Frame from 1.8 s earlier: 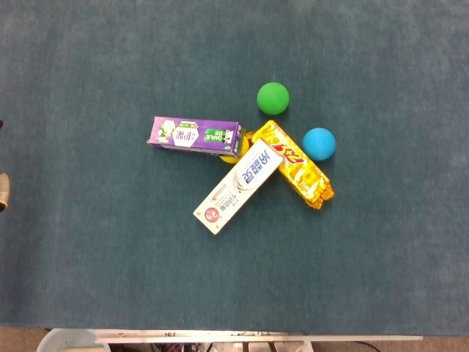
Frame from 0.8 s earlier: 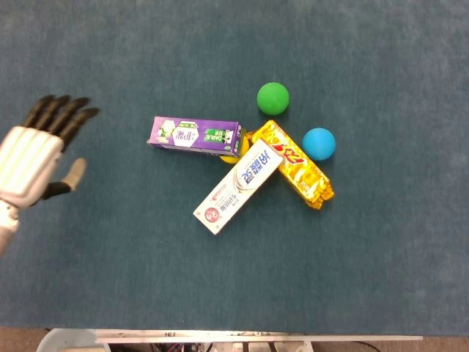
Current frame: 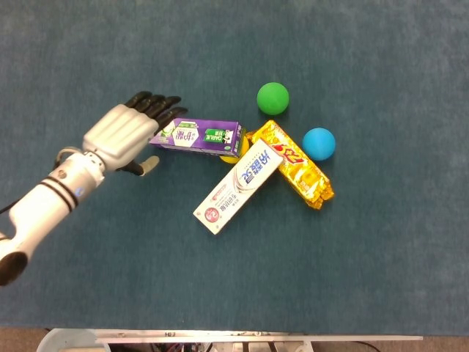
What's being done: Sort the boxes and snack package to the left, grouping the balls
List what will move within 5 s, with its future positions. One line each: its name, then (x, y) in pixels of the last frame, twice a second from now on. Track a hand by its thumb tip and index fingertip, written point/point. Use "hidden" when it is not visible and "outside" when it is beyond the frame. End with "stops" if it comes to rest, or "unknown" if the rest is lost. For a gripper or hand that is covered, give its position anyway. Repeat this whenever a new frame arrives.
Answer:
purple toothpaste box: (196, 136) (196, 136) (194, 137) (174, 133) (130, 128) (109, 127) (102, 126) (107, 125) stops
left robot hand: (157, 158)/(186, 110) (174, 158)/(203, 108) (188, 156)/(207, 112) (176, 150)/(185, 113) (133, 145)/(143, 108) (113, 145)/(125, 106) (105, 146)/(122, 96) (116, 147)/(133, 90) (115, 150)/(130, 89) (99, 152)/(112, 88) (78, 152)/(88, 84)
right robot hand: outside outside outside outside outside outside outside outside outside (420, 169)/(402, 102) (354, 183)/(309, 133)

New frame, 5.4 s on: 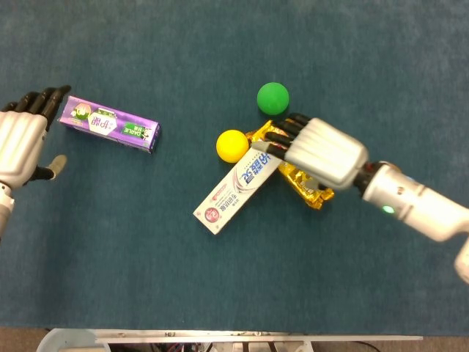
white and pink toothpaste box: (238, 186) (238, 186) (239, 187) (238, 186) (227, 179) (215, 161) (194, 154) (175, 148) (162, 145) (151, 144) (144, 143)
left robot hand: (64, 156)/(70, 87) (51, 162)/(54, 92) (50, 167)/(53, 97) (50, 171)/(54, 101) (46, 170)/(50, 101) (55, 168)/(61, 99) (77, 171)/(87, 103) (98, 177)/(110, 110) (114, 181)/(125, 116) (118, 177)/(127, 113) (114, 167)/(116, 101)
right robot hand: (306, 183)/(253, 145) (277, 179)/(221, 147) (269, 180)/(224, 155) (264, 181)/(230, 161) (259, 177)/(224, 150) (250, 163)/(218, 126) (230, 159)/(197, 119) (212, 156)/(179, 115) (199, 153)/(166, 114) (188, 155)/(157, 114) (178, 159)/(153, 115)

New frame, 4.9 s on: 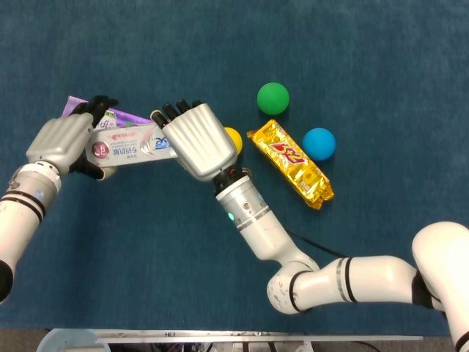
purple toothpaste box: (109, 124) (109, 124) (109, 124) (109, 124) (109, 124) (104, 121) (80, 107) stops
white and pink toothpaste box: (144, 143) (144, 142) (145, 142) (144, 141) (139, 136) (132, 139) (119, 153) (108, 156) stops
left robot hand: (114, 169)/(117, 102) (113, 164)/(113, 110) (112, 163)/(112, 123) (107, 163)/(107, 123) (102, 163)/(101, 123) (92, 167)/(93, 126) (71, 167)/(75, 126) (58, 164)/(60, 101) (63, 168)/(66, 101) (68, 174)/(74, 106) (70, 178)/(77, 110)
right robot hand: (179, 159)/(153, 115) (178, 159)/(155, 115) (179, 160)/(156, 115) (180, 159)/(154, 111) (183, 149)/(148, 89) (208, 134)/(172, 68) (252, 120)/(217, 51) (281, 126)/(247, 58) (296, 154)/(255, 94) (314, 176)/(268, 127) (317, 187)/(266, 153)

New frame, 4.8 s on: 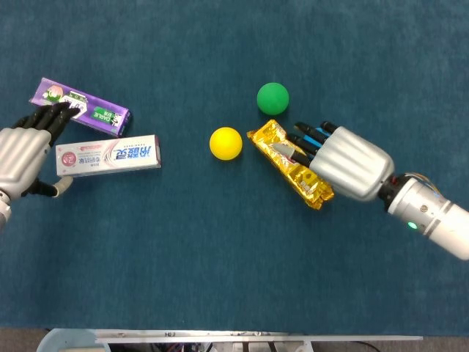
gold snack package: (292, 164) (292, 164) (292, 164) (290, 163) (280, 161) (277, 162) (276, 162) (273, 164) (262, 162) (237, 151) (196, 153)
yellow ball: (226, 144) (226, 144) (226, 144) (226, 144) (226, 144) (226, 144) (226, 144) (226, 144) (214, 148) (202, 151) (204, 150)
left robot hand: (71, 178)/(79, 110) (68, 178)/(74, 110) (70, 181)/(76, 112) (69, 183)/(75, 115) (68, 186)/(74, 119) (69, 189)/(75, 121) (68, 192)/(73, 125) (65, 194)/(71, 127) (63, 194)/(69, 126) (63, 192)/(67, 125) (59, 194)/(63, 125)
right robot hand: (320, 185)/(272, 146) (316, 190)/(262, 162) (319, 191)/(265, 170) (316, 193)/(260, 177) (301, 195)/(244, 185) (302, 191)/(244, 178) (297, 194)/(239, 185) (291, 195)/(246, 193) (282, 193)/(243, 194) (261, 185)/(219, 184) (218, 183)/(177, 183)

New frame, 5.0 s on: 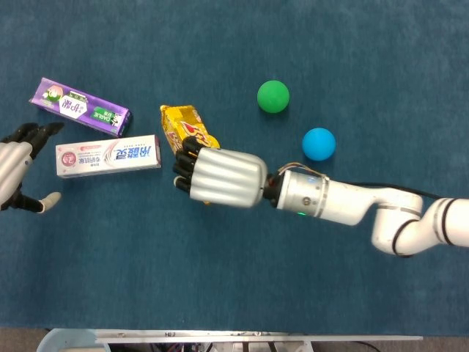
gold snack package: (196, 153) (185, 137) (174, 148) (170, 153) stops
yellow ball: (204, 150) hidden (215, 149) hidden (229, 147) (229, 147) (232, 149) hidden hidden hidden hidden
right robot hand: (218, 183)/(177, 183) (205, 167)/(162, 164) (193, 171)/(138, 160) (209, 170)/(152, 153) (252, 166)/(202, 147) (256, 162)/(212, 141) (251, 163)/(212, 146) (250, 162)/(220, 151) (253, 158)/(228, 149) (259, 150)/(234, 137) (281, 147)/(255, 131)

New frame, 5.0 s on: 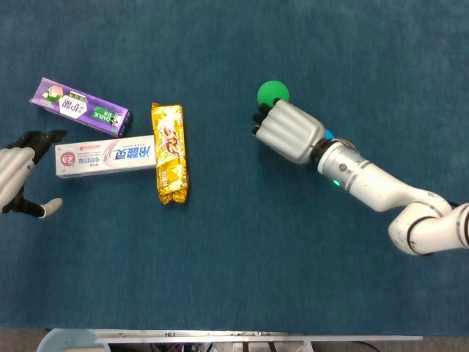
yellow ball: hidden (281, 130) (273, 131) (262, 133) hidden (267, 134) (287, 135) (296, 136) stops
blue ball: (319, 144) hidden (318, 144) hidden (320, 144) (320, 144) (322, 145) (332, 147) stops
left robot hand: (61, 200)/(66, 133) (64, 200)/(70, 133) (63, 201)/(68, 133) (58, 202)/(62, 134) (55, 203)/(59, 135) (56, 203)/(61, 136) (59, 204)/(64, 136) (62, 204)/(67, 137) (63, 204)/(68, 137) (57, 205)/(62, 138) (54, 206)/(57, 139)
right robot hand: (281, 147)/(255, 131) (295, 145)/(266, 128) (288, 135)/(254, 102) (263, 150)/(226, 114) (265, 152)/(228, 127) (276, 149)/(241, 125) (298, 148)/(262, 123) (306, 150)/(272, 122) (298, 146)/(266, 111) (283, 130)/(256, 88) (256, 118)/(250, 70)

